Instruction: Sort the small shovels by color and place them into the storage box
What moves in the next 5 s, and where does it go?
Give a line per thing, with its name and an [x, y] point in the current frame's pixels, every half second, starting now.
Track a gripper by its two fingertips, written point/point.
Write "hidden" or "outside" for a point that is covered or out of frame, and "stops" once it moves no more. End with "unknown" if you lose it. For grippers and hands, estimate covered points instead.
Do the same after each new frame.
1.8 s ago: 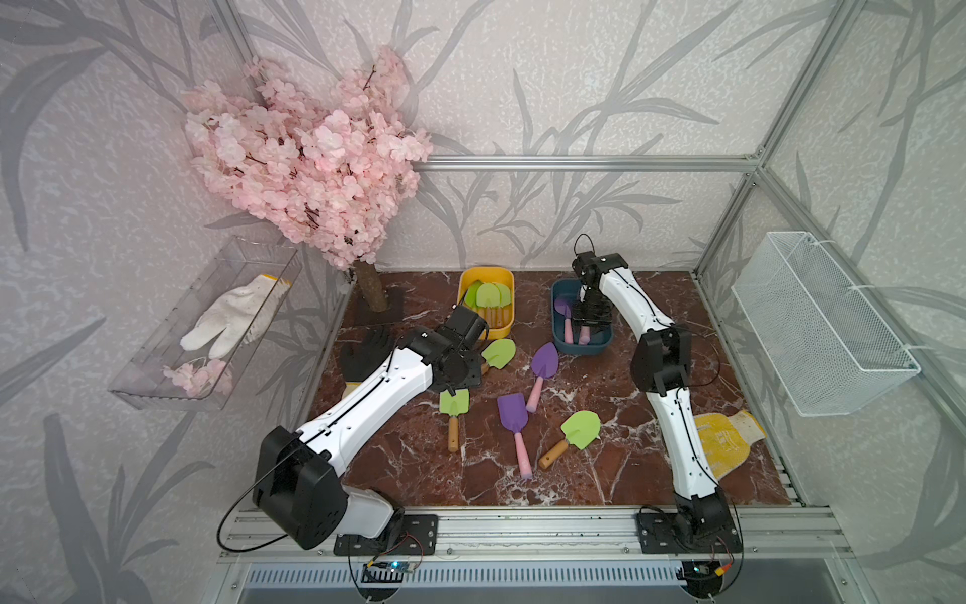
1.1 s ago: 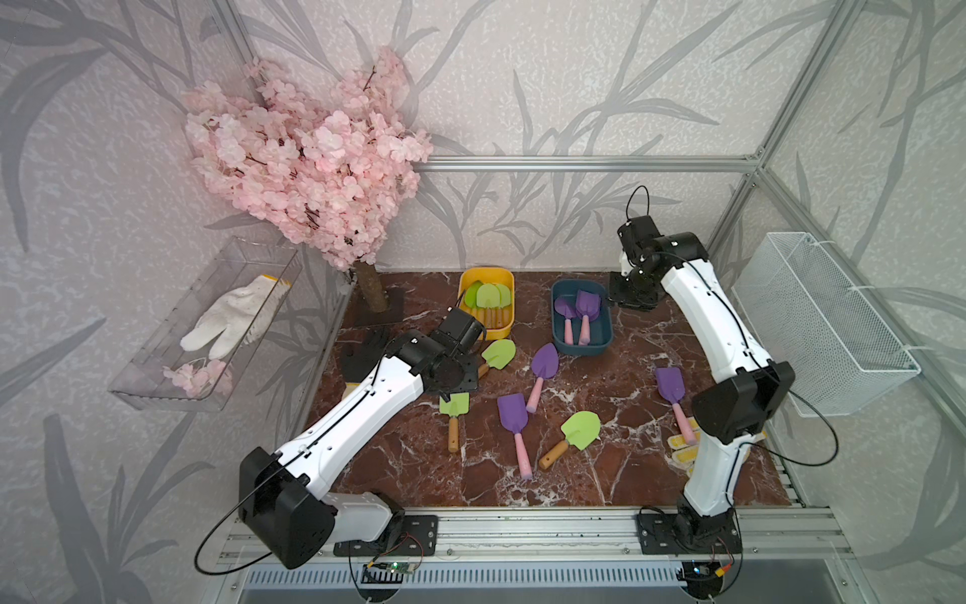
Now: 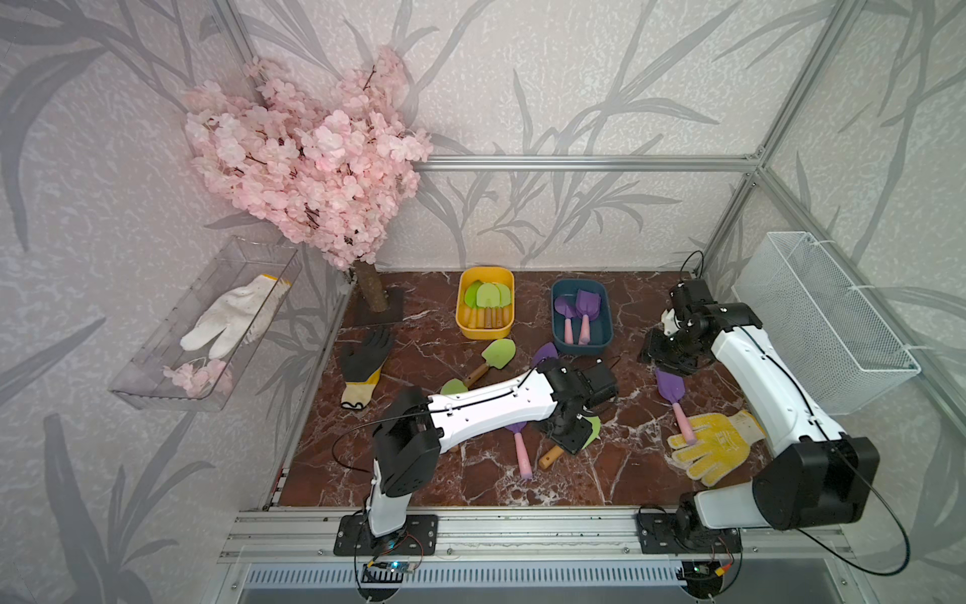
green shovel with wooden handle: [571, 438] [571, 438] [571, 439] [570, 438] [569, 434] [569, 432] hidden [486, 299] [485, 302] stops
robot's left gripper: [550, 432]/[573, 449] [542, 449]/[563, 468] [541, 453]/[560, 471] [544, 452]/[554, 464] [545, 451]/[551, 458] [556, 416]/[564, 422] [513, 322]/[522, 324] [482, 303]/[489, 303] [484, 303]/[491, 303] [482, 308]/[489, 308] [477, 313]/[484, 313]
robot's right gripper: [637, 359]/[659, 368] [634, 360]/[655, 369] [633, 362]/[653, 371] [633, 362]/[653, 371] [633, 362]/[653, 371] [633, 362]/[654, 371] [630, 361]/[650, 370] [619, 369]/[640, 377] [616, 373]/[637, 380] stops

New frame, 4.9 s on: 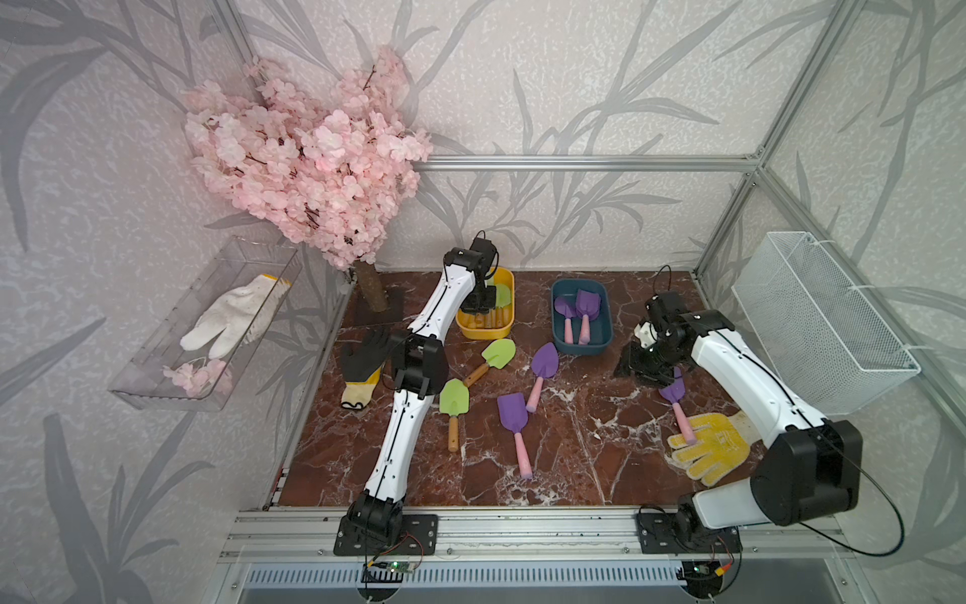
robot's left gripper: [477, 312]/[484, 312] [477, 315]/[483, 315] [477, 321]/[484, 321] [476, 321]/[485, 321] [475, 321]/[487, 321] [481, 290]/[495, 290] [482, 299]/[500, 301] [441, 329]/[462, 328] [426, 344]/[448, 343] [420, 352]/[443, 350] [414, 360]/[438, 356]
robot's right gripper: [614, 374]/[634, 382] [612, 376]/[633, 383] [612, 376]/[632, 384] [611, 376]/[632, 384] [611, 376]/[631, 383] [613, 369]/[634, 377] [602, 387]/[623, 394] [580, 397]/[602, 402] [555, 416]/[576, 417] [542, 427]/[563, 426] [534, 431]/[556, 429]

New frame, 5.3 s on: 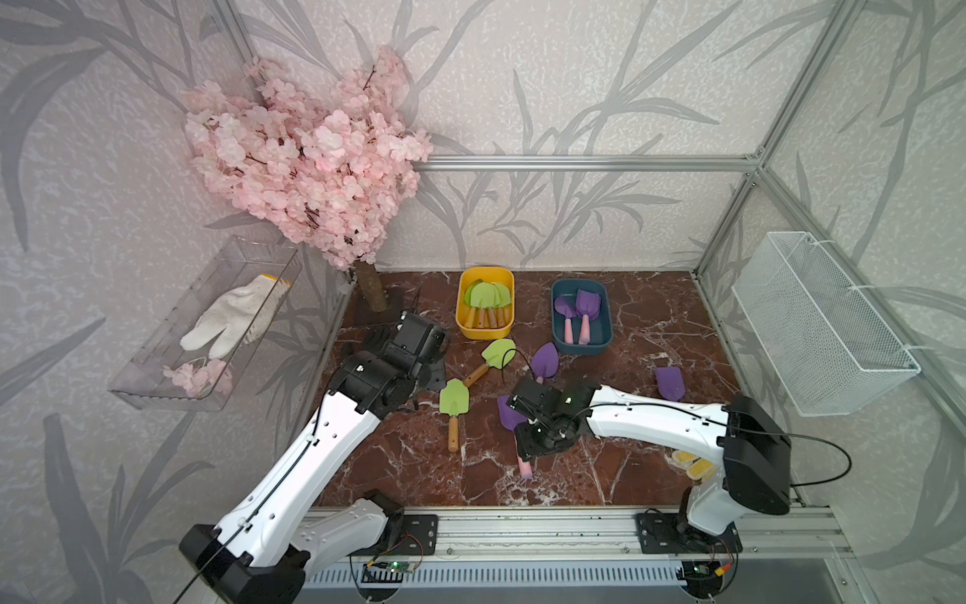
square purple shovel with pink handle: [516, 432] [516, 432] [516, 432] [516, 432] [515, 432] [511, 432] [508, 432] [516, 409] [544, 352] [585, 294] [581, 300]
robot's right gripper: [520, 451]/[542, 447] [517, 465]/[541, 459] [511, 467]/[533, 460] [511, 469]/[532, 462] [507, 471]/[527, 464] [511, 470]/[524, 466] [512, 470]/[523, 466] [514, 456]/[525, 452] [547, 377]/[558, 377] [576, 320]/[586, 322] [575, 322]/[584, 323]

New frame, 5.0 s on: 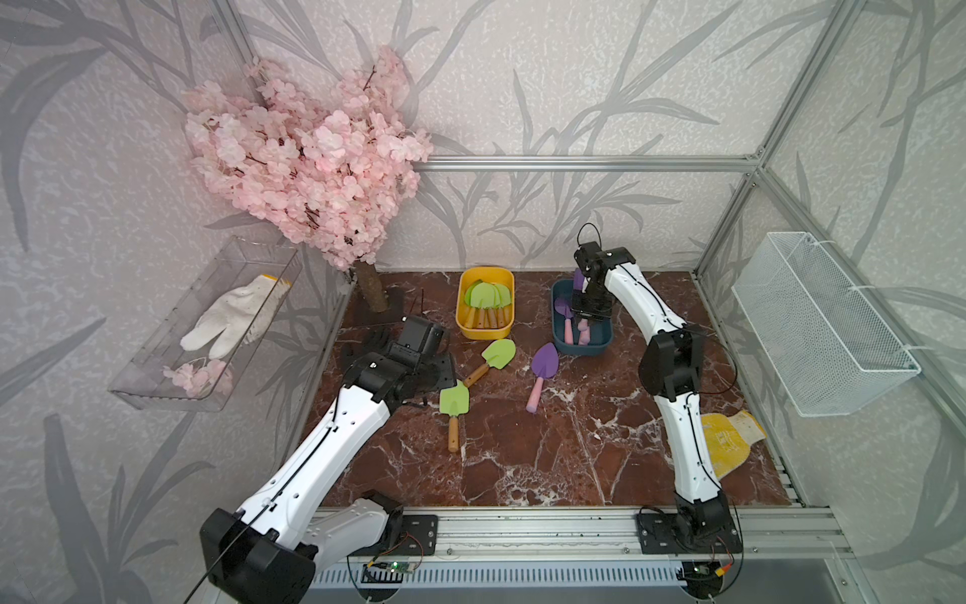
robot's right gripper: [575, 322]/[584, 323] [571, 324]/[581, 326] [564, 329]/[573, 330] [563, 332]/[572, 333] [563, 334]/[572, 335] [562, 336]/[571, 337] [561, 336]/[571, 337] [560, 332]/[572, 333] [558, 327]/[576, 329] [569, 308]/[591, 311] [634, 330]/[661, 338]

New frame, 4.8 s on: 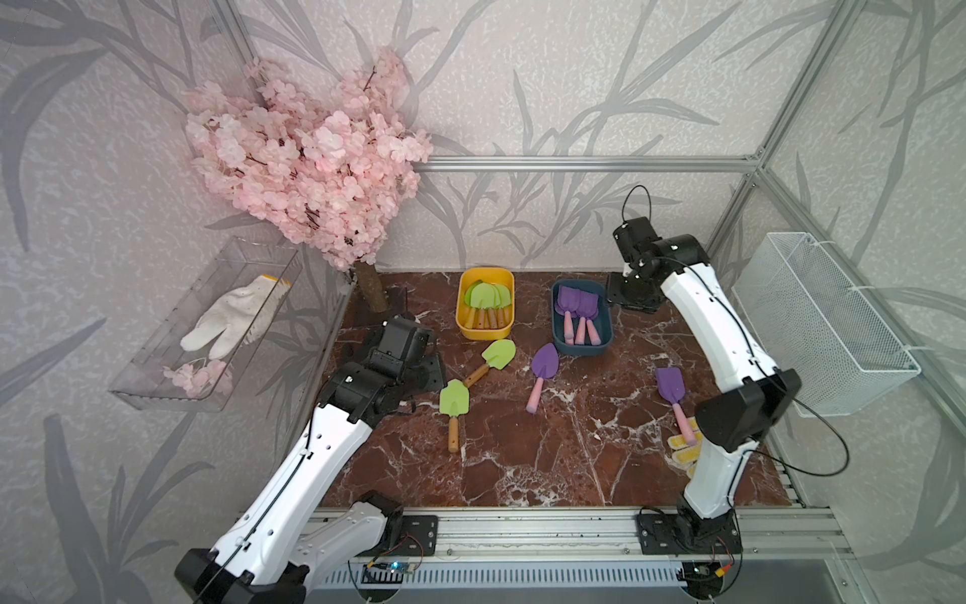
robot's left gripper: [420, 372]/[444, 367] [432, 379]/[456, 375] [454, 393]/[480, 393] [458, 370]/[481, 379] [463, 371]/[483, 382] [464, 373]/[483, 385] [467, 372]/[484, 382] [471, 374]/[483, 381] [473, 375]/[482, 381] [478, 377]/[485, 382] [484, 385]/[490, 389]
robot's right gripper: [608, 301]/[634, 306] [646, 362]/[672, 373] [649, 374]/[674, 386] [648, 373]/[673, 385] stops

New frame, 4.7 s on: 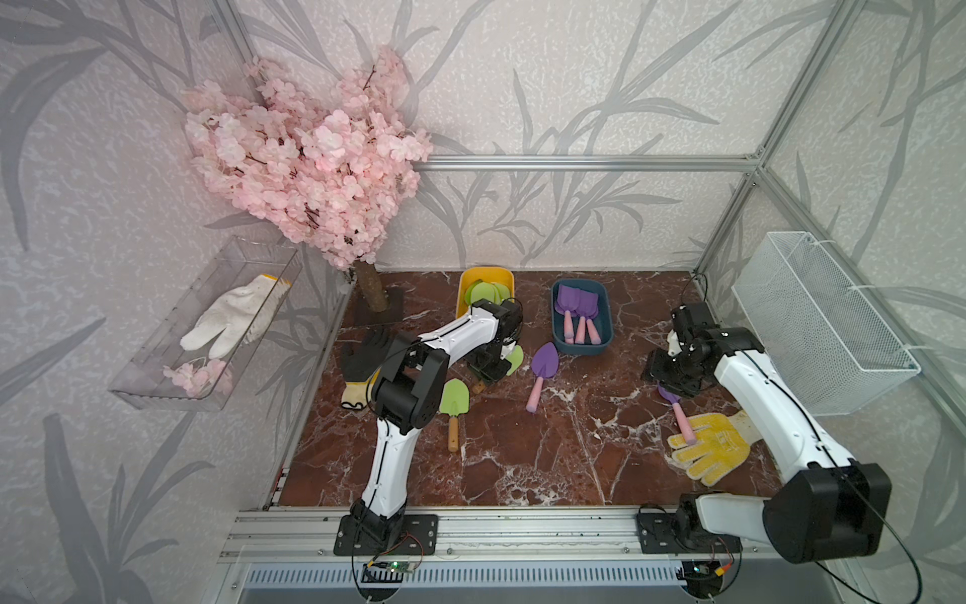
green shovel with wooden handle: [500, 367] [497, 330] [495, 294] [494, 278] [495, 294] [491, 297] [491, 300] stops
robot's left gripper: [483, 381]/[489, 385] [481, 378]/[487, 382] [493, 317]/[501, 318] [493, 300]/[500, 299] [494, 313]/[501, 312] [492, 315]/[499, 314] [495, 320]/[501, 319] [496, 323]/[502, 322] [495, 323]/[503, 322] [494, 321]/[506, 319] [489, 301]/[507, 299]

